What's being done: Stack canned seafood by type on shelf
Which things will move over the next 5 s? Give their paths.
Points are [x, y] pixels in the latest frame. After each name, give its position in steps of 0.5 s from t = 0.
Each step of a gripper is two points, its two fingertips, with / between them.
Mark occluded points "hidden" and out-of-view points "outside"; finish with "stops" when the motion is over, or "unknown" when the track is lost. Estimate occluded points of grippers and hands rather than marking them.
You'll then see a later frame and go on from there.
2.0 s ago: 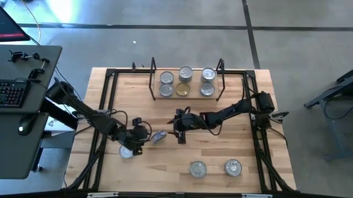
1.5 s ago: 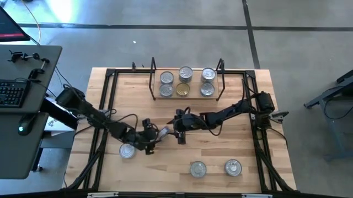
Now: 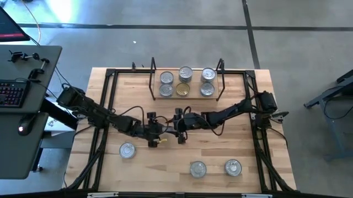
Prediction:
silver can with blue label: [168, 129] [172, 127] [175, 125] [176, 128] [176, 135] [177, 133] [176, 131] [175, 115] [174, 91] hidden hidden
robot's left gripper: [164, 126]/[164, 130] [163, 125]/[164, 130] [160, 123]/[161, 130] [166, 122]/[167, 129] [170, 133]/[168, 141] [171, 129]/[170, 140] [177, 127]/[176, 136] [174, 115]/[175, 120] [172, 76]/[172, 80] [168, 72]/[168, 76] [170, 74]/[170, 81]
robot's right gripper: [166, 132]/[166, 124] [167, 133]/[166, 125] [170, 130]/[170, 126] [182, 132]/[181, 127] [181, 140]/[179, 135] [181, 136]/[180, 131] [180, 133]/[179, 128] [182, 126]/[183, 117] [188, 125]/[189, 115] stops

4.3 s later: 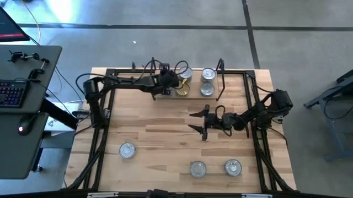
silver pull-tab can: [127, 150] [127, 150] [127, 150] [127, 150] [127, 150] [127, 150] [127, 150] [127, 150] [127, 150] [142, 139] [150, 133]
robot's left gripper: [169, 72]/[169, 76] [169, 73]/[169, 79] [170, 73]/[170, 81] [168, 70]/[168, 78] [170, 73]/[169, 82] [168, 69]/[169, 78] [176, 103]/[176, 113] [161, 118]/[163, 128] [125, 143]/[128, 152] [142, 138]/[145, 146] [149, 132]/[148, 141]
robot's right gripper: [188, 125]/[189, 116] [188, 125]/[189, 116] [188, 125]/[189, 116] [188, 125]/[189, 116] [188, 126]/[189, 116] [188, 126]/[189, 117] [199, 145]/[199, 136] [197, 160]/[196, 155] [188, 142]/[188, 138] [186, 138]/[187, 133] [184, 137]/[185, 132]

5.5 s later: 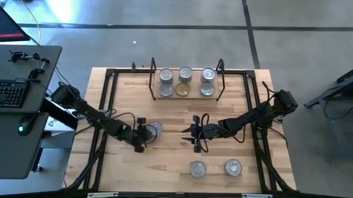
silver pull-tab can: [154, 130] [154, 127] [159, 128] [166, 127] [174, 123] [176, 121] [177, 111] [179, 107] [180, 107] [180, 113] [178, 121]
robot's left gripper: [152, 133]/[151, 137] [163, 127]/[163, 127] [152, 131]/[151, 135] [165, 133]/[165, 133] [175, 127]/[175, 127] [176, 126]/[176, 126] [165, 123]/[165, 123] [172, 122]/[172, 123] [182, 112]/[182, 117] [183, 117]/[183, 117] [180, 127]/[180, 127]
robot's right gripper: [181, 137]/[181, 132] [180, 135]/[180, 130] [180, 136]/[180, 131] [180, 135]/[179, 128] [181, 129]/[180, 120] [177, 131]/[176, 125] [182, 117]/[182, 117] [181, 119]/[181, 119] [188, 125]/[188, 125] [189, 125]/[189, 125] [188, 134]/[187, 126]

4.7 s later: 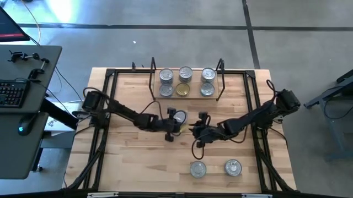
silver pull-tab can: [180, 118] [177, 123] [169, 129] [166, 131] [166, 131] [168, 128] [173, 114] [178, 100] [182, 88] stops
robot's left gripper: [182, 123]/[181, 123] [178, 130]/[178, 130] [165, 135]/[165, 135] [162, 135]/[162, 135] [162, 135]/[162, 135] [163, 128]/[163, 128] [159, 121]/[159, 121] stops
robot's right gripper: [189, 128]/[189, 125] [188, 130]/[187, 123] [182, 133]/[181, 125] [175, 133]/[174, 125] [171, 133]/[169, 125] [173, 128]/[172, 124] [187, 94]/[188, 90] [186, 89]/[187, 85] [185, 92]/[186, 85] [186, 93]/[186, 85] [185, 95]/[186, 87]

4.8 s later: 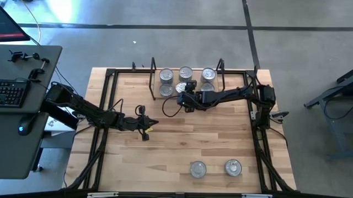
silver pull-tab can: [198, 169] [198, 169] [198, 169] [198, 169] [198, 169] [196, 166] [191, 151] [187, 135] [187, 133] [187, 131] [189, 130]
robot's left gripper: [159, 122]/[159, 122] [159, 122]/[159, 122] [159, 122]/[159, 122] [159, 122]/[159, 122] [159, 122]/[159, 122] [160, 122]/[160, 122] [164, 123]/[164, 123] [176, 135]/[176, 136] [182, 134]/[180, 138] [183, 135]/[183, 135] [187, 134]/[187, 134]
robot's right gripper: [185, 96]/[186, 88] [186, 95]/[187, 87] [198, 120]/[198, 110] [224, 164]/[226, 157] [224, 170]/[224, 169] [199, 169]/[199, 169] [191, 149]/[191, 149] [188, 136]/[188, 136] [195, 146]/[195, 146] [194, 144]/[194, 140] [193, 138]/[192, 130]

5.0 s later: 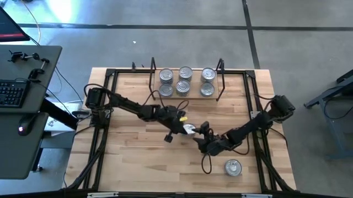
silver pull-tab can: [189, 130] [191, 129] [196, 124] [202, 106] [207, 88] stops
silver pull-tab can: [233, 167] [233, 167] [233, 167] [233, 167] [233, 167] [233, 167] [233, 167] [233, 167] [233, 167] [229, 160] hidden
robot's left gripper: [187, 134]/[187, 134] [189, 132]/[189, 132] [178, 125]/[178, 125] [176, 133]/[176, 133] [174, 134]/[174, 134] [174, 134]/[174, 134] [173, 135]/[173, 135] [169, 135]/[169, 135] stops
robot's right gripper: [193, 138]/[192, 130] [190, 135]/[190, 129] [195, 131]/[195, 127] [202, 103]/[203, 99] [206, 92]/[206, 88] [206, 94]/[207, 86] [199, 111]/[201, 102] [224, 168]/[225, 162] [232, 172]/[232, 172] [229, 160]/[229, 160] [211, 145]/[211, 145]

